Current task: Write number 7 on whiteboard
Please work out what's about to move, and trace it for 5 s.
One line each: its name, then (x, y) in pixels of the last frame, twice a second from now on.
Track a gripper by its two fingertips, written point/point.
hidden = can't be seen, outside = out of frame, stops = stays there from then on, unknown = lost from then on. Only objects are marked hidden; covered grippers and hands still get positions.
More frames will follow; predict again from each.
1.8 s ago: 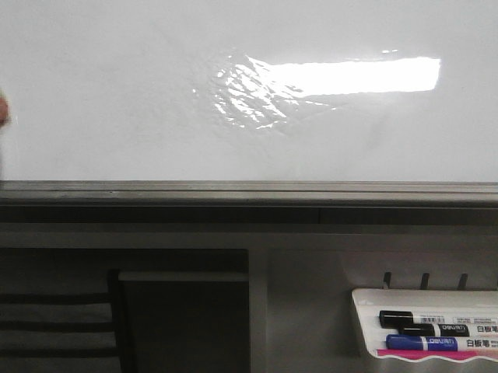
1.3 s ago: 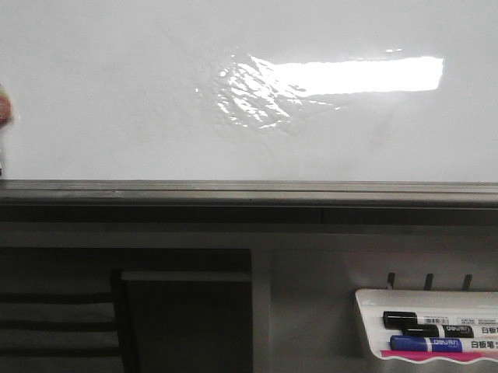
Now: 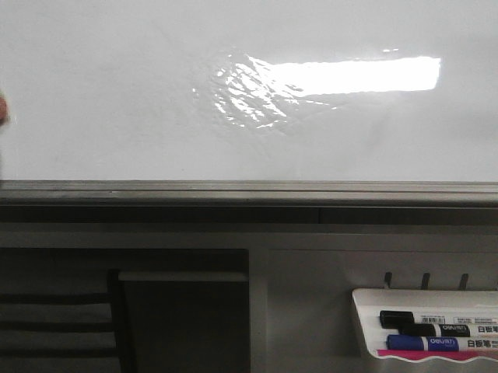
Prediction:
black marker with taped red magnet: (2, 107) (2, 107) (2, 107) (2, 107) (2, 107) (2, 107) hidden (7, 89) (27, 47) (148, 49) (193, 53)
left gripper: outside outside outside outside outside outside (26, 145)/(21, 101) (14, 148)/(21, 104) (8, 106)/(4, 69) (101, 126)/(108, 93) (141, 135)/(152, 102)
right gripper: outside outside outside outside outside outside outside outside outside (424, 23)/(436, 6) (353, 25)/(364, 8)

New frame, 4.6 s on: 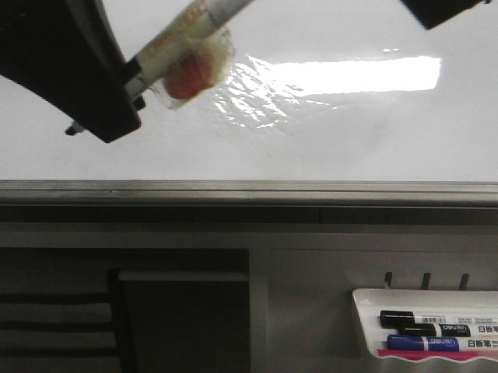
black marker with taped red magnet: (177, 51) (196, 54) (216, 56) (216, 57) (291, 32) (368, 10) (357, 25) (301, 64) (306, 71) (311, 78) (323, 70)
left gripper: (124, 134)/(135, 101) (145, 136)/(156, 103) (166, 138)/(177, 104) (166, 138)/(177, 105) outside outside outside outside outside outside outside
right gripper: (424, 23)/(436, 6) (335, 25)/(345, 9) (245, 27)/(255, 11) (241, 48)/(248, 33) outside outside (374, 22)/(370, 8) (310, 65)/(304, 49) (315, 73)/(309, 56) (320, 81)/(314, 64) (342, 73)/(337, 55)

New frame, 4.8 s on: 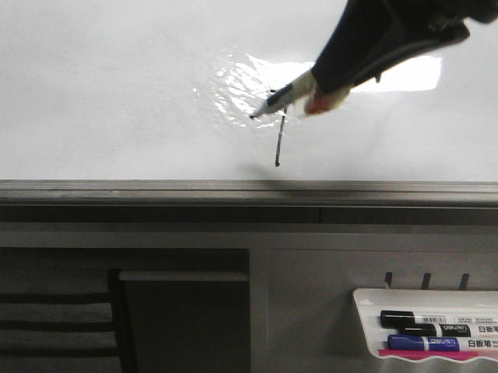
black marker with taped red magnet: (314, 82) (336, 52) (354, 28) (354, 27) (310, 26) (84, 19) (8, 12) (3, 58) (4, 85) (5, 96) (5, 96)
left gripper: outside outside (315, 110)/(147, 85) (318, 105)/(180, 90) (277, 101)/(155, 84) (64, 79)/(36, 43) outside (0, 84)/(5, 53) outside outside outside
right gripper: (323, 86)/(317, 68) (370, 52)/(366, 34) (409, 25)/(405, 6) (411, 27)/(408, 7) (419, 40)/(416, 14) outside outside outside outside outside outside

